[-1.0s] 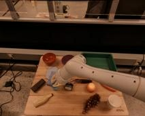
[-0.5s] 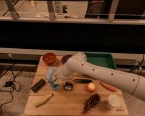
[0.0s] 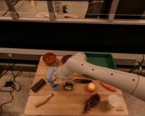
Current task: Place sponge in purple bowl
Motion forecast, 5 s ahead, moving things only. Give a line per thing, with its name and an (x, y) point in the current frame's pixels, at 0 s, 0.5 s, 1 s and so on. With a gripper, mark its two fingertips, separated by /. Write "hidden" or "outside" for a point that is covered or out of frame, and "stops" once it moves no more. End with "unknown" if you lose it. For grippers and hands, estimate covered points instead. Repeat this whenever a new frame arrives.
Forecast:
light blue sponge: (52, 76) (51, 70) (52, 67) (53, 64) (56, 61) (61, 59) (63, 59) (63, 59) (64, 58) (66, 59) (67, 59)
robot's right gripper: (54, 81)/(53, 80) (53, 75)/(52, 74) (53, 69)/(53, 68) (53, 68)/(53, 67) (56, 65)/(55, 64) (61, 62)/(60, 61) (63, 62)/(63, 61) (63, 62)/(63, 61) (64, 60)/(64, 59) (66, 60)/(65, 59) (68, 60)/(68, 59)

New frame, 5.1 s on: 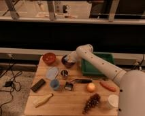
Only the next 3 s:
light blue sponge: (67, 59) (67, 59) (69, 61) stops
robot's right gripper: (68, 60)/(68, 59) (68, 63)/(67, 56) (69, 66)/(66, 53) (69, 66)/(66, 53) (69, 67)/(66, 54) (68, 66)/(66, 53) (71, 63)/(69, 50)

